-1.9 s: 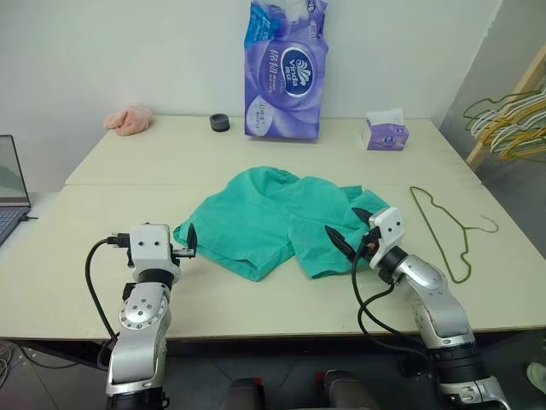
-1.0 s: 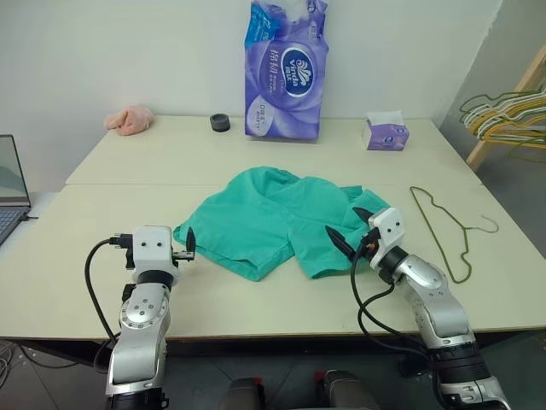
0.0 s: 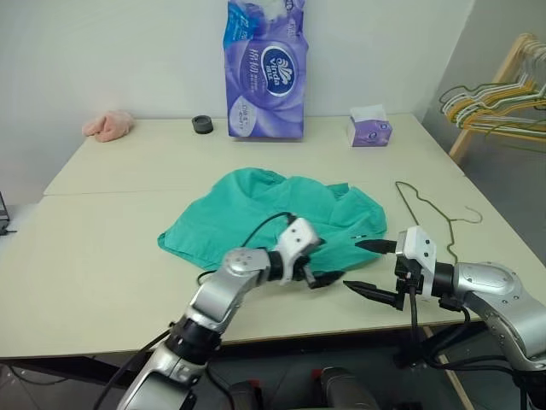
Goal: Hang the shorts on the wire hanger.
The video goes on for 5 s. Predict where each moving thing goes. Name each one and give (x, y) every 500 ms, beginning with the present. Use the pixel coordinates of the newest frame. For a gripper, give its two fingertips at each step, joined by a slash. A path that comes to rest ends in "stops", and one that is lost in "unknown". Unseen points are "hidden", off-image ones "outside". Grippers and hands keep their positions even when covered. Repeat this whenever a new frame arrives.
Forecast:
green shorts: (270, 222) (264, 223) (251, 226) (232, 231) (212, 237) (204, 240) (202, 241) (237, 234) (244, 239) stops
left gripper: (325, 242)/(346, 272) (324, 248)/(340, 274) (292, 255)/(299, 266) (240, 252)/(245, 260) (187, 250)/(191, 254) (168, 249)/(173, 255) (172, 248)/(182, 263) (183, 238)/(201, 264) (244, 261)/(258, 296) (219, 289)/(229, 325) (213, 278)/(220, 305)
right gripper: (354, 244)/(342, 281) (358, 245)/(348, 283) (352, 242)/(344, 281) (326, 238)/(324, 275) (300, 233)/(304, 270) (285, 232)/(292, 259) (279, 236)/(284, 244) (320, 228)/(323, 233) (323, 243)/(325, 246) (326, 248)/(328, 251) (330, 247)/(332, 250)

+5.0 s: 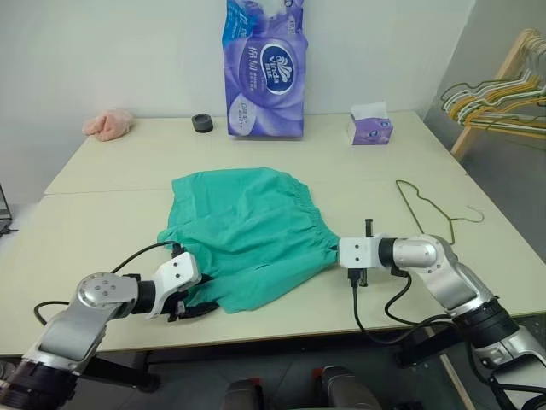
green shorts: (245, 237) (271, 248) (273, 273) (276, 284) (274, 288) (271, 289) (272, 289) (270, 290) stops
olive green wire hanger: (434, 223) (430, 219) (426, 217) (423, 216) (421, 215) (418, 216) (418, 220) (401, 210) (333, 179) (299, 186) (288, 190)
left gripper: (213, 278)/(220, 305) (229, 301)/(233, 307) (217, 340)/(220, 352) (231, 326)/(226, 372) (253, 253)/(263, 292) (259, 232)/(272, 268) (256, 222)/(271, 256) (237, 196)/(255, 224) (218, 188)/(235, 208) (231, 216)/(246, 239) (242, 225)/(253, 246)
right gripper: (330, 247)/(332, 250) (374, 270)/(375, 274) (367, 303)/(370, 308) (365, 270)/(376, 310) (421, 213)/(400, 230) (442, 205)/(418, 215) (435, 216)/(423, 223) (415, 211)/(411, 216) (348, 167)/(349, 170) (314, 167)/(315, 171) (302, 170)/(303, 173)

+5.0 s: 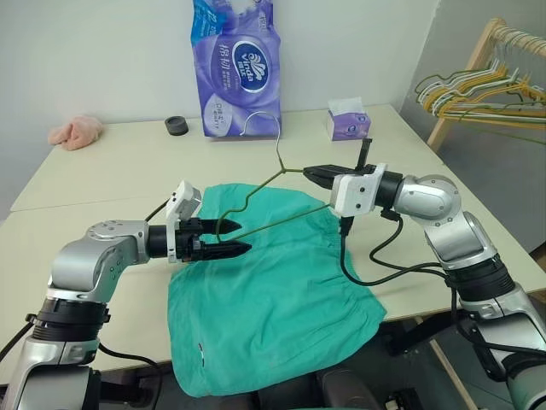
olive green wire hanger: (288, 190) (284, 193) (294, 210) (307, 227) (310, 235) (313, 226) (355, 234) (407, 254) (408, 262) (396, 256) (376, 255)
left gripper: (242, 225)/(253, 246) (249, 245)/(252, 251) (253, 255)/(254, 259) (256, 261)/(258, 265) (257, 263)/(258, 267) (250, 247)/(254, 263) (223, 239)/(230, 253) (226, 236)/(232, 251) (231, 239)/(236, 255) stops
right gripper: (302, 170)/(303, 173) (298, 171)/(299, 175) (326, 193)/(327, 214) (354, 221)/(354, 259) (346, 249)/(348, 266) (348, 258)/(347, 264) (372, 282)/(371, 285) (424, 303)/(424, 307) (428, 310)/(428, 314) (418, 303)/(417, 307) (399, 303)/(398, 306)

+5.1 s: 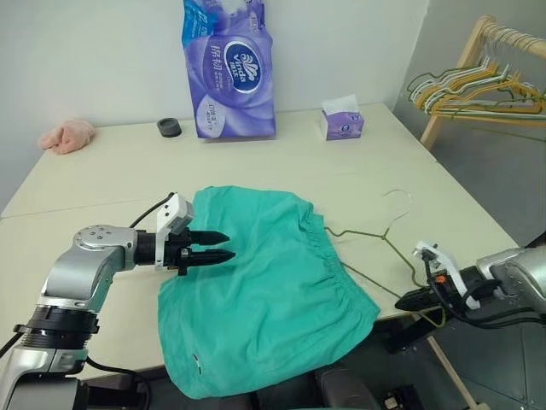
green shorts: (260, 292) (261, 290) (256, 282) (251, 282) (245, 286) (243, 288) (243, 290) (242, 291) (241, 291) (242, 291) (247, 288)
olive green wire hanger: (372, 255) (343, 243) (322, 203) (311, 200) (288, 211) (286, 212) (284, 214) (281, 207) (279, 200) (279, 198) (280, 190)
left gripper: (230, 238)/(236, 255) (229, 240)/(235, 255) (229, 220)/(238, 233) (210, 144)/(231, 169) (234, 174)/(243, 211) (237, 200)/(246, 226) (241, 230)/(246, 234) (240, 229)/(244, 233) (240, 227)/(243, 231) (240, 225)/(244, 229) (241, 221)/(245, 224)
right gripper: (395, 303)/(394, 307) (365, 288)/(364, 291) (333, 251)/(332, 255) (328, 242)/(328, 245) (316, 236)/(316, 239) (318, 234)/(318, 239) (322, 232)/(321, 240) (359, 238)/(351, 260) (365, 256)/(349, 282) (341, 276)/(327, 292) (327, 274)/(320, 280)

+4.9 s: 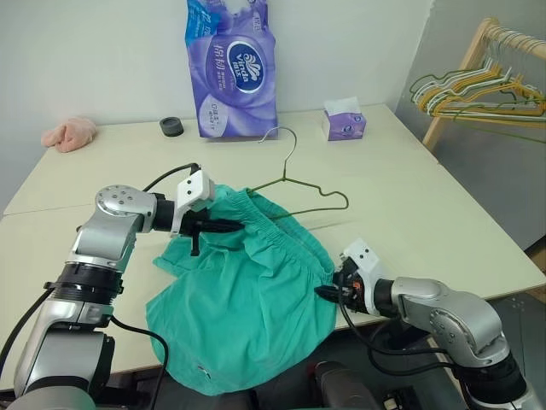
green shorts: (242, 291) (267, 274) (281, 274) (286, 278) (289, 278) (295, 277) (299, 280) (299, 282) (300, 281) stops
olive green wire hanger: (281, 195) (279, 173) (278, 184) (275, 203) (280, 214) (287, 224) (291, 227) (293, 233) (293, 233) (296, 234) (302, 226)
left gripper: (241, 223)/(246, 226) (240, 211)/(244, 215) (233, 221)/(237, 224) (227, 231)/(231, 235) (231, 237)/(235, 241) (238, 244)/(242, 248) (245, 249)/(248, 252) (247, 253)/(251, 255) (246, 252)/(250, 255) (241, 236)/(252, 249) (231, 211)/(252, 236)
right gripper: (322, 284)/(314, 290) (346, 237)/(342, 241) (358, 220)/(357, 223) (355, 220)/(355, 224) (343, 211)/(344, 217) (336, 203)/(336, 214) (357, 209)/(353, 239) (358, 225)/(354, 260) (336, 235)/(333, 254) (329, 242)/(328, 249) (336, 241)/(335, 244)

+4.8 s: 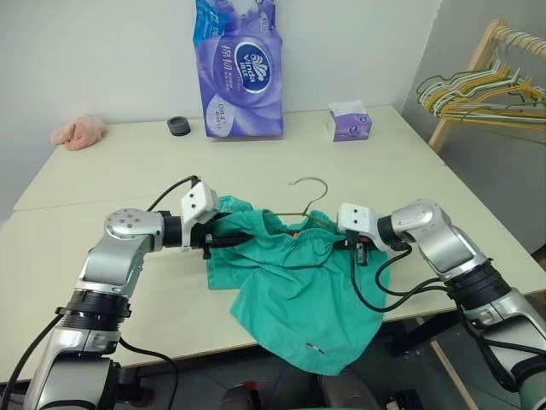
green shorts: (303, 280) (304, 278) (306, 276) (309, 276) (315, 278) (319, 277) (320, 273) (344, 266) (409, 252) (473, 229) (514, 200)
olive green wire hanger: (299, 228) (306, 224) (312, 221) (319, 228) (329, 232) (332, 226) (334, 214) (374, 208) (466, 201) (531, 186) hidden
left gripper: (232, 213)/(255, 237) (229, 209)/(248, 234) (227, 208)/(239, 230) (226, 218)/(228, 223) (223, 222)/(226, 227) (224, 231)/(227, 234) (230, 207)/(238, 218) (272, 187)/(281, 208) (360, 187)/(365, 215) (421, 153)/(437, 189) (470, 116)/(499, 163)
right gripper: (334, 242)/(333, 245) (339, 240)/(339, 243) (345, 239)/(345, 243) (355, 249)/(355, 252) (372, 256)/(371, 260) (377, 253)/(376, 256) (375, 248)/(374, 251) (402, 252)/(401, 256) (472, 259)/(472, 263) (521, 254)/(522, 257) outside

